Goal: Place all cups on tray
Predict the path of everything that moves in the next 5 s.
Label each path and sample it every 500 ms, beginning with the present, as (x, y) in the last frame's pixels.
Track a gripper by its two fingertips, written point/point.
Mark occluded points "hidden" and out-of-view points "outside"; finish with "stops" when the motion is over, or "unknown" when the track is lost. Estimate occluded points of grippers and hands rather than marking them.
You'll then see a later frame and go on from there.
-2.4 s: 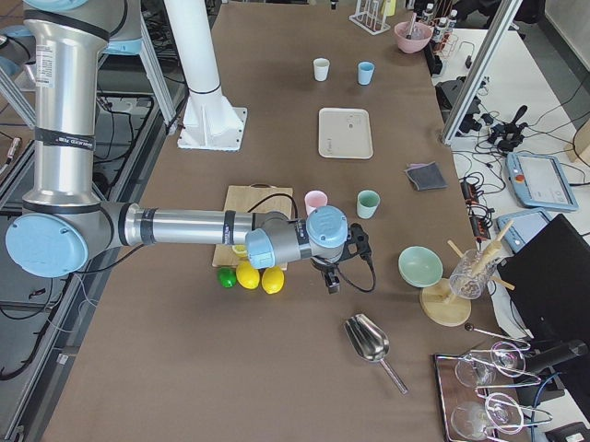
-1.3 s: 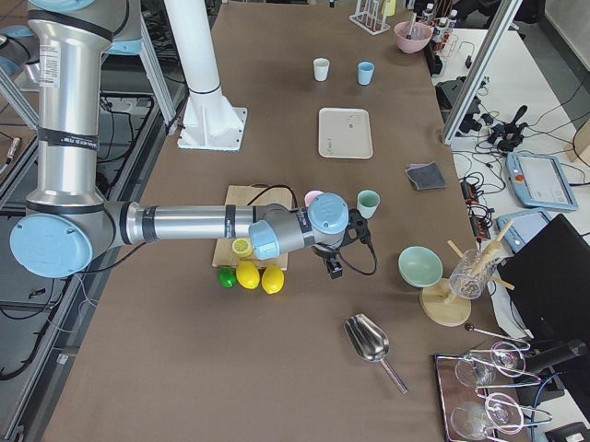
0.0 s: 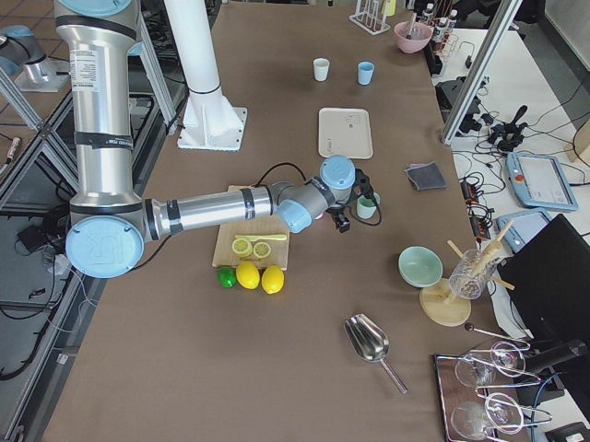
pink cup: (315, 204) (315, 204) (315, 204) (316, 200) (320, 187) (329, 160) (336, 136) stops
white cup: (321, 69) (321, 69) (321, 69) (321, 69) (321, 69) (321, 69) (321, 69) (321, 69) (322, 70) (323, 71) (331, 81)
robot's left gripper: outside outside outside outside/(331, 1) outside/(334, 6) (336, 16)/(336, 24) (331, 28)/(332, 36) (324, 43)/(325, 51) (322, 50)/(322, 58) (321, 58)/(321, 58) (332, 64)/(332, 65)
robot's right gripper: (325, 202)/(338, 226) (322, 194)/(332, 217) (316, 197)/(326, 218) (318, 207)/(321, 214) (328, 191)/(329, 192) (340, 153)/(341, 154) (340, 141)/(340, 141) (339, 135)/(341, 141) (343, 124)/(347, 143) (350, 130)/(354, 149) (366, 159)/(371, 180)

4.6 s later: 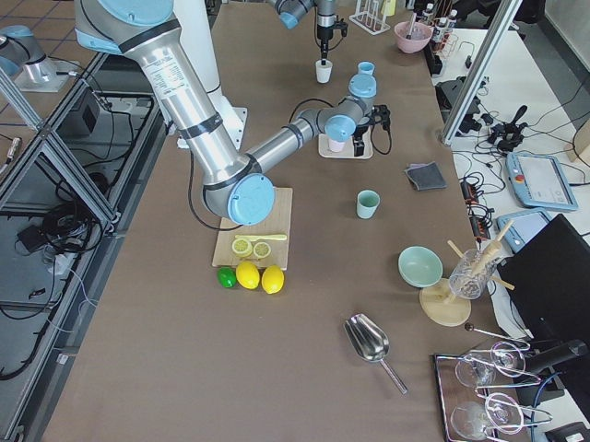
green cup: (368, 203) (368, 203) (368, 203) (367, 203) (367, 203) (371, 182) (368, 164) (359, 149) (354, 140) hidden hidden
white cup: (324, 71) (334, 84) (341, 95) (340, 101) (339, 107) (338, 108) hidden hidden hidden hidden (338, 108)
blue cup: (365, 73) (365, 73) (365, 73) (365, 73) (365, 73) (365, 73) (365, 73) (365, 73) (365, 77) (364, 87) (363, 97)
robot's left gripper: (323, 59)/(323, 59) (335, 68)/(335, 68) (339, 87)/(339, 87) (337, 96)/(337, 97) (347, 67)/(349, 76) (363, 36)/(362, 46) (365, 37)/(365, 47) (365, 47)/(365, 57) (361, 59)/(361, 64) (368, 62)/(368, 62) (364, 83)/(364, 84)
robot's right gripper: (353, 136)/(357, 155) (369, 166)/(374, 187) (370, 195)/(376, 217) (366, 206)/(371, 226) (368, 206)/(370, 211) (372, 192)/(372, 193) (371, 153)/(371, 154) (358, 142)/(358, 143) (354, 139)/(355, 142) (362, 133)/(365, 148) (363, 148)/(368, 168)

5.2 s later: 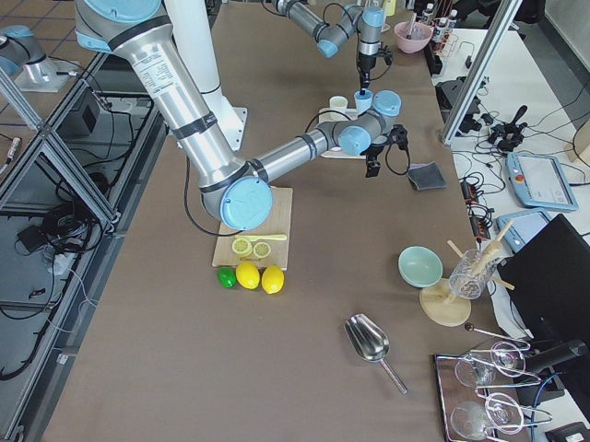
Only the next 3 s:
robot's left gripper: (362, 90)/(362, 90) (362, 88)/(363, 94) (366, 57)/(366, 66) (364, 24)/(360, 33) (356, 13)/(351, 22) (351, 7)/(347, 16) (347, 5)/(343, 15)
robot's right gripper: (362, 155)/(368, 175) (362, 159)/(368, 179) (369, 173)/(376, 194) (378, 204)/(388, 227) (374, 228)/(384, 253) (366, 235)/(375, 260) (364, 239)/(373, 264)

